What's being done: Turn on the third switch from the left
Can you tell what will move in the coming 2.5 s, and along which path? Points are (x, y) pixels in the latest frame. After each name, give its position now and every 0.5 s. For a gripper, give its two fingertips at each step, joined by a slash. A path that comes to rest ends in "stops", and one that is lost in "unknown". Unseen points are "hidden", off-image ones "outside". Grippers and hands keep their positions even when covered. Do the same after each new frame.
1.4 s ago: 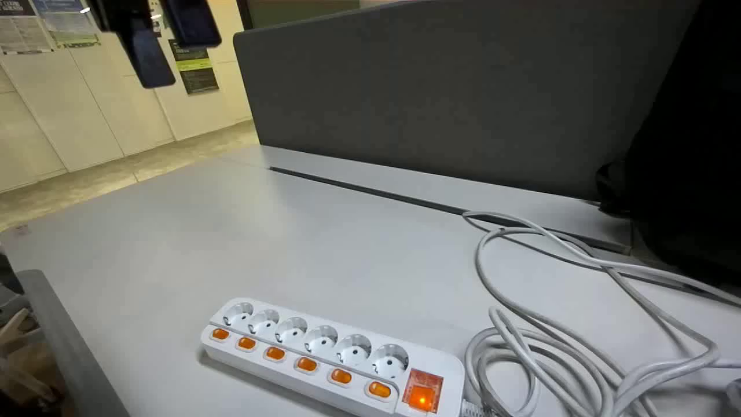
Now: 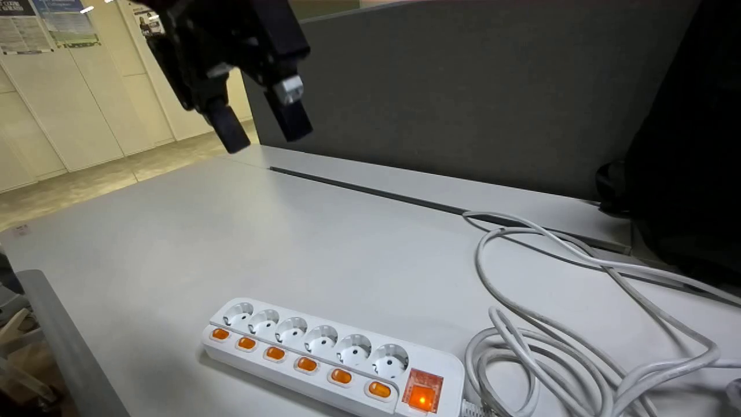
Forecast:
black robot gripper: (239, 149)/(299, 137) (237, 191)/(302, 182) (235, 233)/(305, 228) (238, 276)/(305, 275) (256, 323)/(289, 324) (264, 350)/(274, 350)

